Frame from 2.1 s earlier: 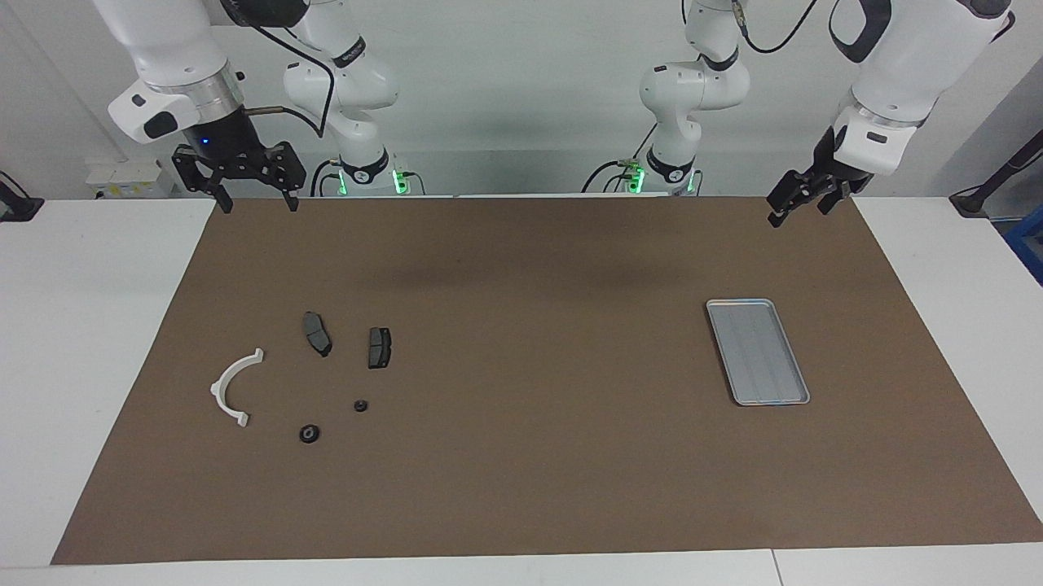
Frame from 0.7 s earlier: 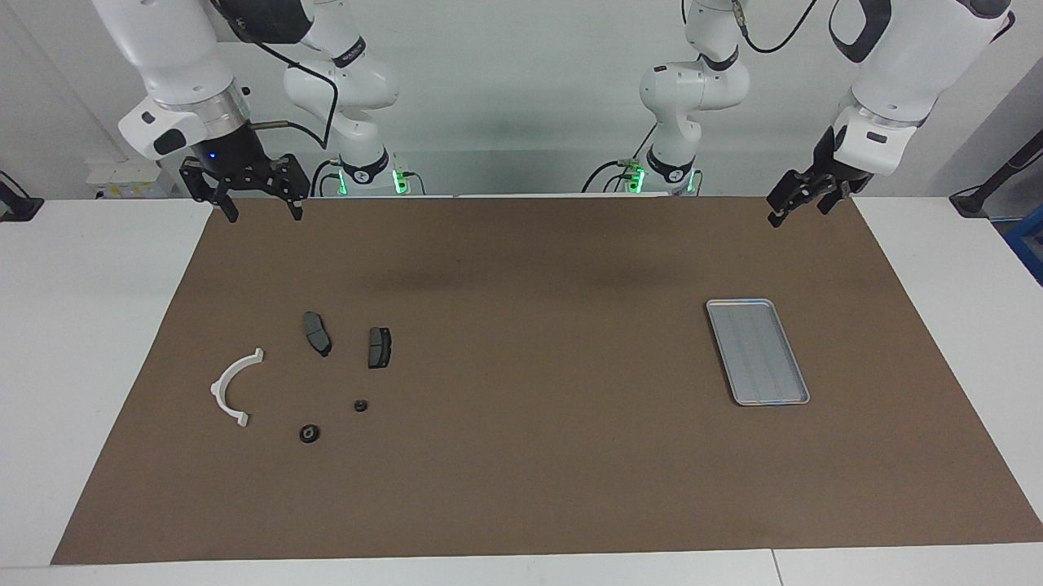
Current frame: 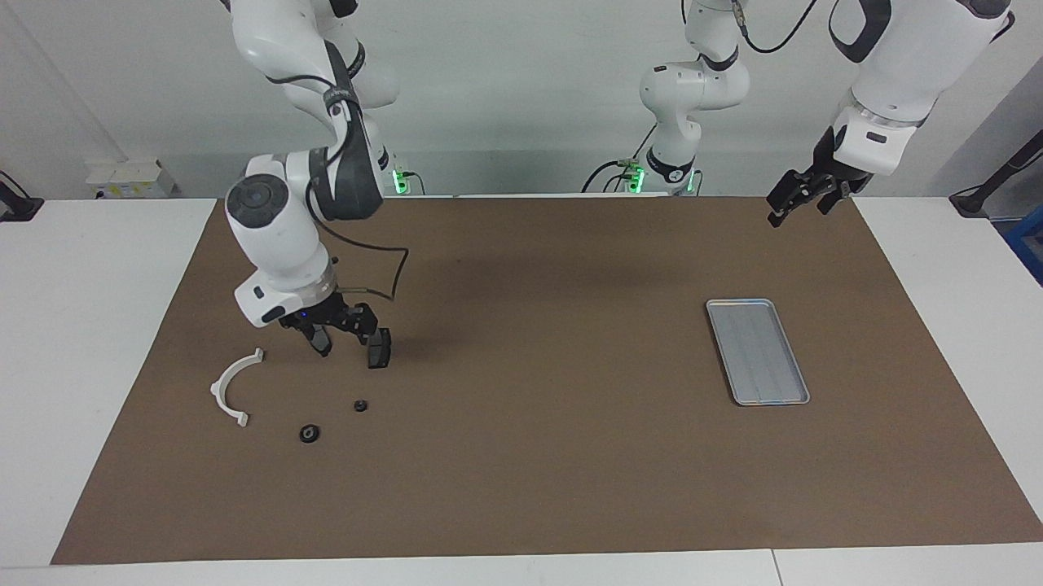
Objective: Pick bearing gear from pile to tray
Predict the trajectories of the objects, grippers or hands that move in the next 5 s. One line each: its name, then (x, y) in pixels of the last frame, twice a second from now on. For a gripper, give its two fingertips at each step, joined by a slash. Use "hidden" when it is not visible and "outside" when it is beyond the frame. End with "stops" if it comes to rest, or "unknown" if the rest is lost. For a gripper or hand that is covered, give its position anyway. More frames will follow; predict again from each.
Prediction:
small black bearing gear: (360, 405) (360, 405) (360, 405) (360, 405) (357, 405) (355, 405) (347, 389) (389, 348) (520, 302) (559, 312) (570, 329)
robot's right gripper: (313, 336)/(362, 341) (328, 382)/(373, 388) (330, 399)/(375, 405) (332, 398)/(372, 405) (349, 400)/(363, 403) (351, 399)/(361, 402) (332, 365)/(344, 367) (435, 282)/(447, 286) (538, 278)/(548, 284) (563, 315)/(572, 321) (567, 325)/(575, 331)

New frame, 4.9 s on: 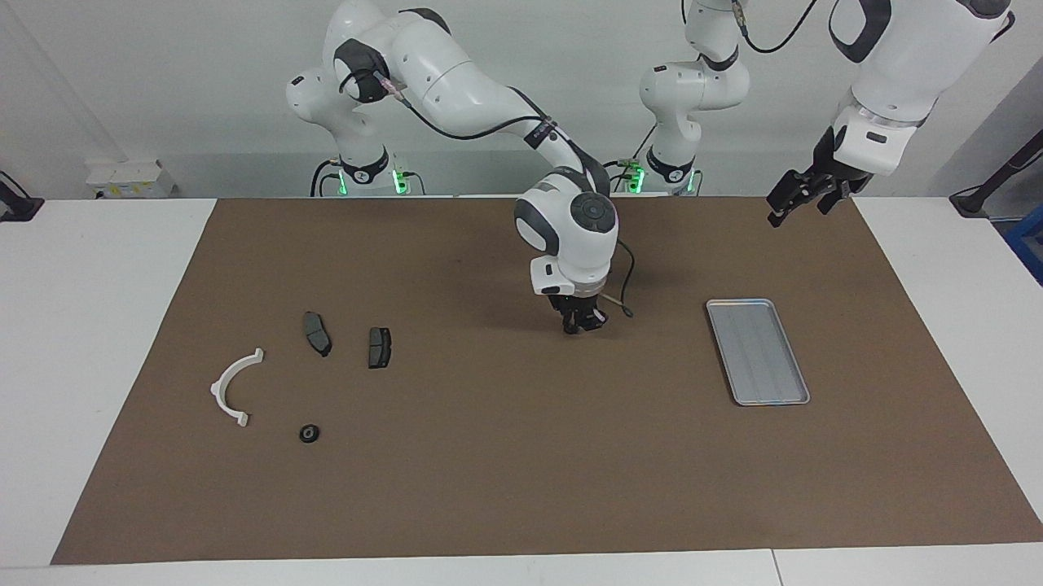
small black bearing gear: (570, 329) (570, 330) (567, 330) (567, 330) (567, 330) (567, 330) (567, 330) (567, 330) (567, 330) (582, 328) (688, 325)
robot's left gripper: (777, 222)/(822, 210) (777, 222)/(822, 210) (777, 222)/(822, 210) (743, 229)/(790, 218) (624, 287)/(667, 273) (564, 339)/(601, 322) (549, 336)/(575, 323) (552, 336)/(574, 325) (553, 338)/(573, 328) (569, 331)/(578, 327) (691, 326)/(702, 324)
robot's right gripper: (567, 325)/(576, 331) (560, 322)/(578, 335) (516, 313)/(553, 340) (337, 319)/(394, 327) (228, 356)/(287, 358) (259, 395)/(310, 401) (272, 416)/(320, 424) (278, 421)/(325, 429) (288, 424)/(321, 430) (295, 426)/(311, 429) (293, 416)/(310, 419)

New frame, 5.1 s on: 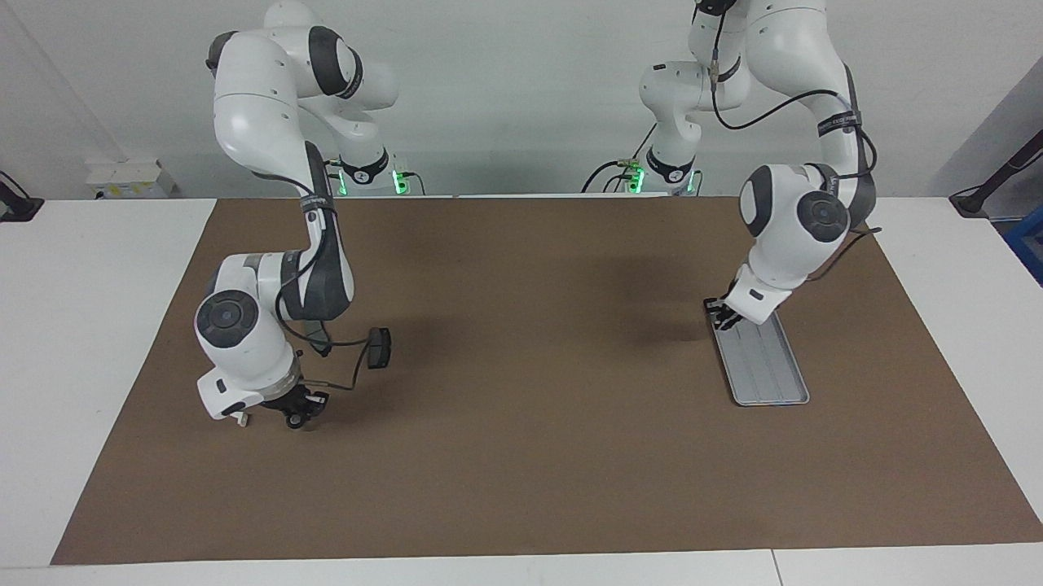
small black bearing gear: (720, 324) (744, 323) stops
large black bearing gear: (295, 420) (320, 347) (461, 280) (554, 299) (571, 331) (571, 333) stops
robot's left gripper: (718, 327)/(729, 326) (741, 327)/(751, 327) (742, 320)/(752, 320) (741, 320)/(751, 320) (732, 319)/(757, 319) (732, 323)/(772, 321) (681, 330)/(719, 321) (579, 337)/(616, 322) (546, 345)/(582, 329) (554, 347)/(584, 333) (564, 343)/(578, 337)
robot's right gripper: (289, 410)/(306, 413) (300, 334)/(320, 335) (461, 269)/(479, 275) (553, 295)/(566, 303) (568, 327)/(580, 334) (561, 327)/(581, 339) (523, 327)/(562, 350) (410, 350)/(458, 364) (319, 367)/(372, 370) (262, 333)/(320, 329) (238, 247)/(298, 243)

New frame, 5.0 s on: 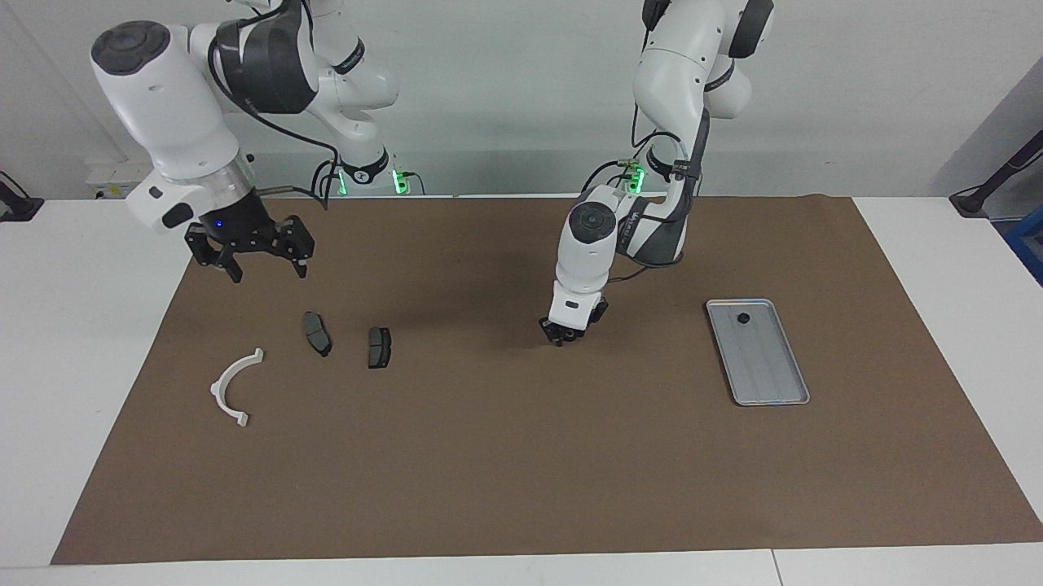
large black bearing gear: (561, 334) (610, 336) (738, 355) (755, 362) stops
robot's left gripper: (564, 343)/(577, 337) (663, 347)/(677, 341) (758, 363)/(774, 361) (752, 373)/(768, 372) (751, 373)/(769, 372) (755, 343)/(798, 339) (781, 240)/(830, 237) (771, 224)/(820, 223) stops
robot's right gripper: (239, 250)/(299, 246) (234, 211)/(295, 207) stops

